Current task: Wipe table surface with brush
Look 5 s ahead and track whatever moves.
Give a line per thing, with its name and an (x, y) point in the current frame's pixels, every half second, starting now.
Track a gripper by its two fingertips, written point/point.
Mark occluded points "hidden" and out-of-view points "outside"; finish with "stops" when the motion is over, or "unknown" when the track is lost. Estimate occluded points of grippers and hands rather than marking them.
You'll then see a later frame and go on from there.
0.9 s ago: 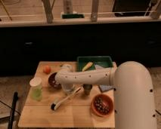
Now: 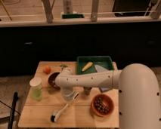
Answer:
white brush with black bristles: (64, 108) (70, 103) (64, 102) stops
robot's right gripper: (69, 106)/(68, 106) (74, 102)/(74, 101) (70, 101)/(69, 101) stops

